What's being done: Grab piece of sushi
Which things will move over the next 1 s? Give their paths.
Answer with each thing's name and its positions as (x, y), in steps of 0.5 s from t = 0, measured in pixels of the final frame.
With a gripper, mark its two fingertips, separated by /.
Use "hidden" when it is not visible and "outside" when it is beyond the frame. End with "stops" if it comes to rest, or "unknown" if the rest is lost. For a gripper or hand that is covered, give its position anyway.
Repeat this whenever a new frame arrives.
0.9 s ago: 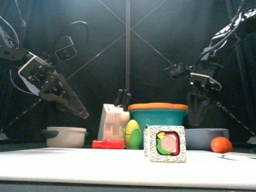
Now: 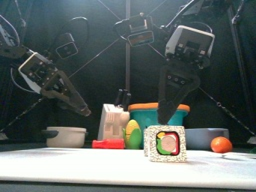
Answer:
right gripper: (162, 125)/(161, 124) (161, 137)/(160, 133) (160, 146)/(159, 140)

